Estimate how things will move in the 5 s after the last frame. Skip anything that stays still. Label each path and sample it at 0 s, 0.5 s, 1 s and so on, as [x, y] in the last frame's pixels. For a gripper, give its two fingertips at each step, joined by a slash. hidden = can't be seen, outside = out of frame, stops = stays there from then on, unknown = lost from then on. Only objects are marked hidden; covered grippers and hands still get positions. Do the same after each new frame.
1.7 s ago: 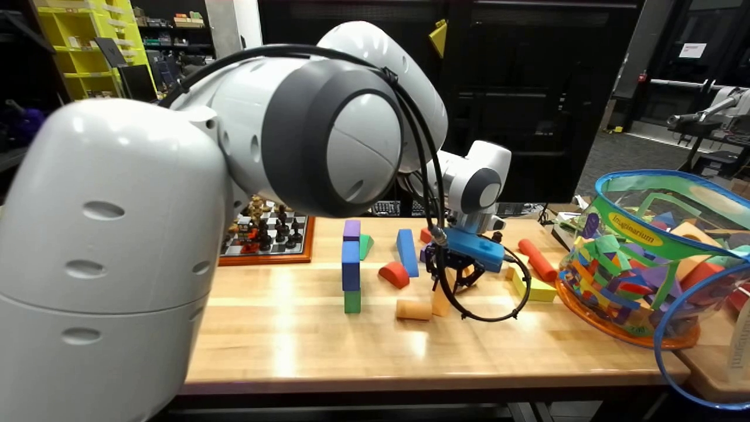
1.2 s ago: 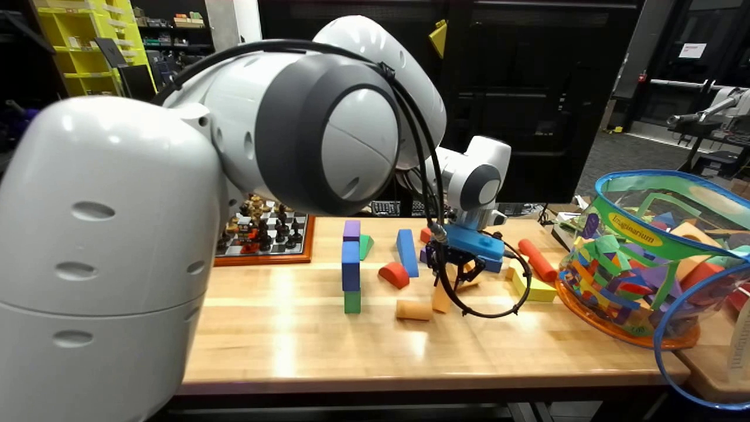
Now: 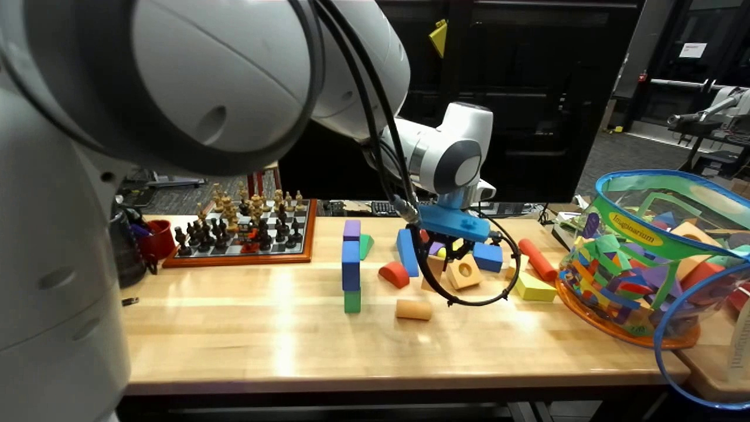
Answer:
orange rectangular block: [432, 271] [427, 261] [419, 255] [407, 249] [398, 245] [389, 238] [381, 232] [375, 226] [368, 222] [363, 217] [361, 213]
gripper: [443, 269]/[426, 265] [437, 259]/[420, 254] [433, 249]/[415, 246] [418, 244]/[399, 241] [410, 240]/[390, 237] [402, 234]/[382, 232] [394, 226]/[375, 225] [387, 222]/[368, 222] [380, 218]/[361, 220] [375, 216]/[356, 218] [372, 207]/[354, 210]

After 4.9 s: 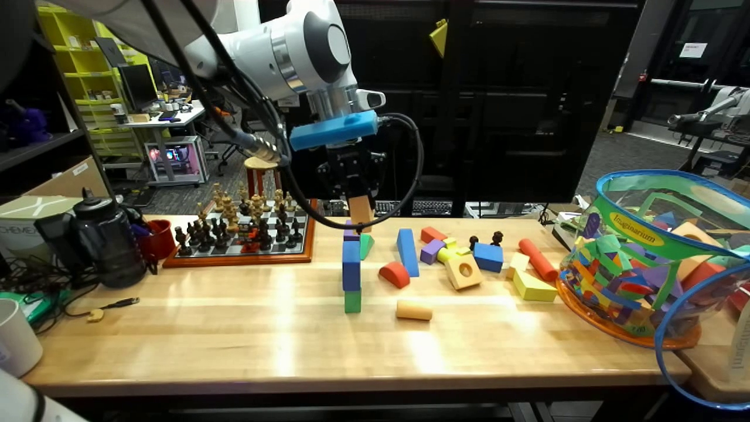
orange rectangular block: [361, 213] [362, 212] [363, 211] [364, 215] [364, 218] [363, 220] [361, 223] [360, 225] [355, 228] [350, 230] [349, 232]
gripper: [373, 209]/[355, 211] [371, 205]/[353, 209] [373, 207]/[355, 210] [374, 210]/[357, 213] [372, 213]/[355, 216] [372, 213]/[355, 215] [369, 219]/[353, 221] [369, 220]/[352, 222] [365, 223]/[348, 224] [360, 225]/[343, 226] [359, 226]/[342, 227]

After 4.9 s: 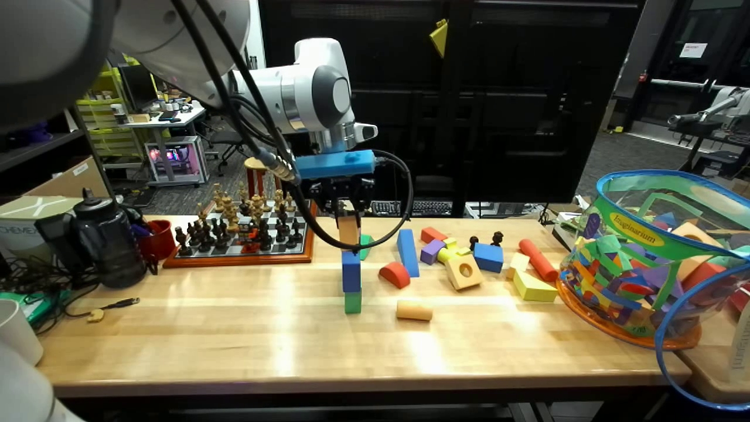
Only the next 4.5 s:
gripper: [358, 226]/[341, 227] [360, 226]/[343, 227] [366, 225]/[338, 227] [371, 218]/[333, 221] [372, 201]/[333, 204] [378, 193]/[339, 197] [385, 195]/[347, 196] stops

